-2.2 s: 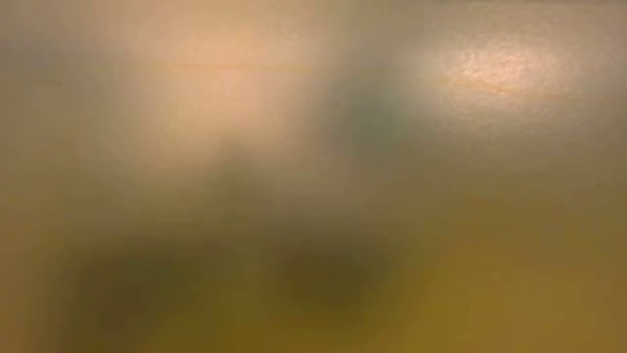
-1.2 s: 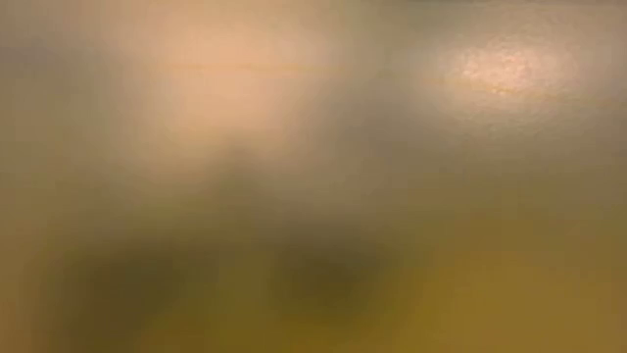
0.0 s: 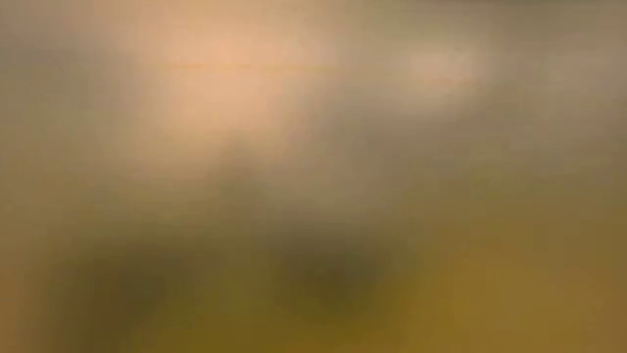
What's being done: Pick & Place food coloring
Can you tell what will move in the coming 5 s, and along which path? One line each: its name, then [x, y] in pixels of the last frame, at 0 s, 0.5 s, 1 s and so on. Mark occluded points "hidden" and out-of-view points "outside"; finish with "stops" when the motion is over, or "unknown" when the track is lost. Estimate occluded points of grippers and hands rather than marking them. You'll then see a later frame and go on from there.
frosted translucent plastic bin: [313, 176] [313, 176] [313, 184] [313, 191] stops

